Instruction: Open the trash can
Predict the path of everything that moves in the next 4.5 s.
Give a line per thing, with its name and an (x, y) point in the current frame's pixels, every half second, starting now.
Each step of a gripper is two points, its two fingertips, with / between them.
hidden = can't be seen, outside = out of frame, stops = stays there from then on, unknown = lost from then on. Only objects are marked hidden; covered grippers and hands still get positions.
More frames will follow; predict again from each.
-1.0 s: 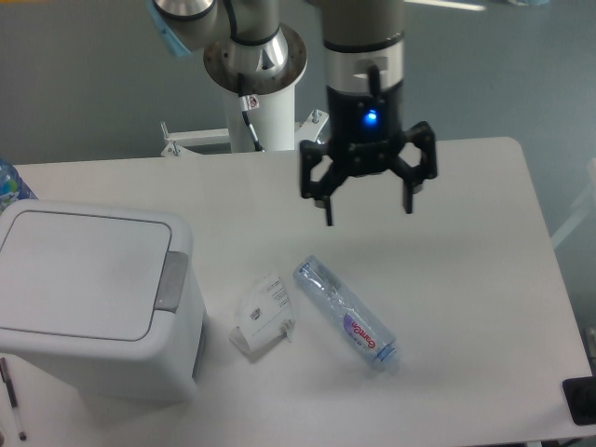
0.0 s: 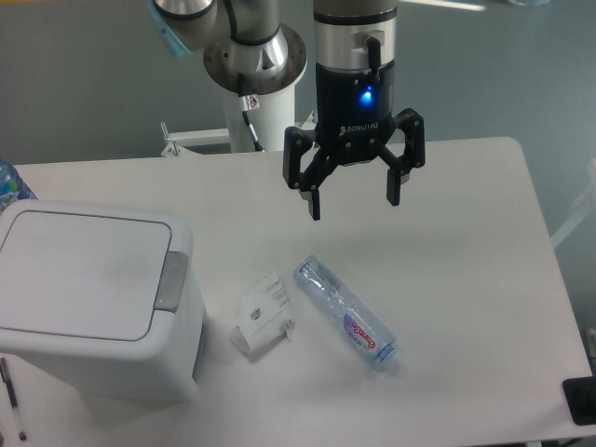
white trash can lid: (82, 274) (82, 274) (82, 274) (82, 274) (82, 274) (82, 274) (65, 267) (36, 256) (9, 246) (9, 246)
gripper: (392, 202)/(320, 215) (385, 216)/(316, 230) (316, 236)/(247, 243) (281, 262)/(214, 268) (259, 272)/(191, 276) (257, 273)/(189, 278) (252, 276)/(184, 280) (252, 279)/(184, 283) (268, 266)/(196, 271) (402, 213)/(329, 230)

